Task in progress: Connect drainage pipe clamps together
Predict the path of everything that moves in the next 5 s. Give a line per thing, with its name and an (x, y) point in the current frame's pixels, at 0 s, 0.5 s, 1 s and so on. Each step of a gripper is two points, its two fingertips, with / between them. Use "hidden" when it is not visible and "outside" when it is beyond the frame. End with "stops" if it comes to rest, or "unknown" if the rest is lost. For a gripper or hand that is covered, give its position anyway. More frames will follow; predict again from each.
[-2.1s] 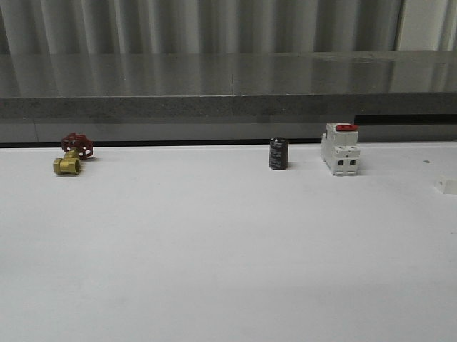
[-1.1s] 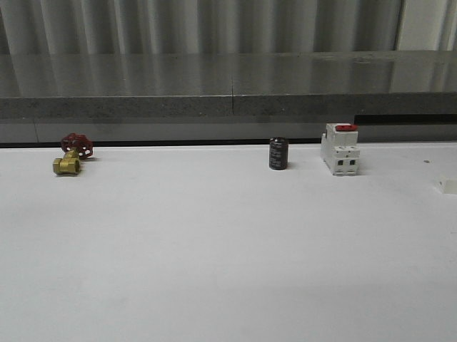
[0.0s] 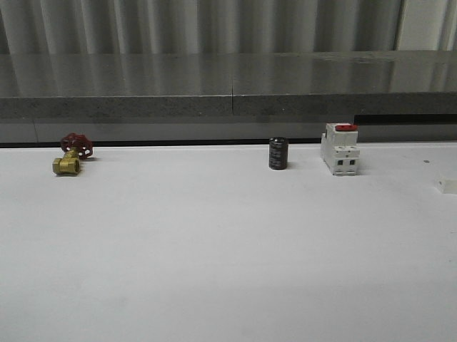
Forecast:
white half-ring pipe clamp: hidden hidden hidden hidden hidden hidden hidden (37, 139) (121, 150) (139, 173) (154, 206)
robot's left gripper: outside outside outside outside outside outside outside outside (87, 157)/(101, 155) (121, 185)/(135, 183) (121, 215)/(136, 214)

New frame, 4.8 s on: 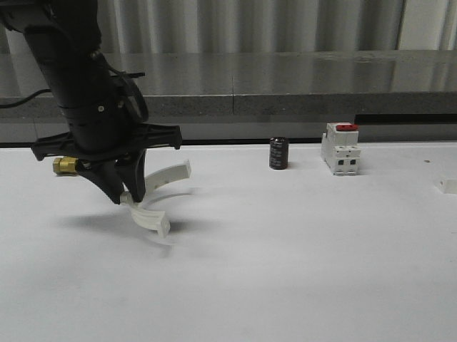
white half-ring pipe clamp: (155, 198) (152, 218) stops
robot's left gripper: (124, 202)/(138, 201) (119, 216)/(136, 215) (118, 188)/(150, 187) (39, 87)/(75, 84) outside outside stops

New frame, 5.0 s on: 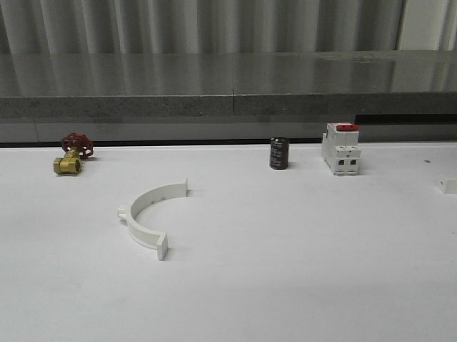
white half-ring pipe clamp: (448, 185) (448, 185) (448, 185) (447, 186) (441, 178) (389, 172) (306, 171) (263, 182) (230, 196) (216, 207) (206, 216)
robot's right gripper: outside outside outside outside outside (436, 179)/(453, 180) (324, 162)/(342, 162) (259, 181)/(276, 180) (244, 193)/(261, 193) (231, 210)/(248, 211) (227, 211)/(243, 211)

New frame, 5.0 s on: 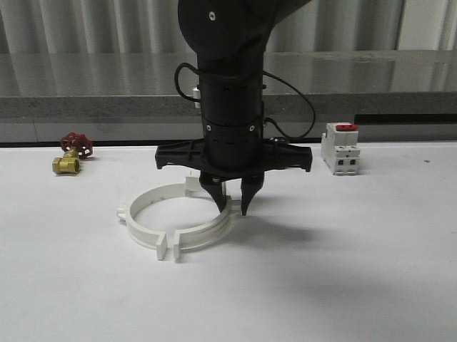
robot's right gripper: (227, 211)/(243, 211) (223, 209)/(240, 210) (223, 209)/(240, 210) (224, 209)/(240, 211) (224, 211)/(240, 212) (216, 214)/(243, 217) (208, 200)/(246, 204) (278, 81)/(320, 80) outside outside outside

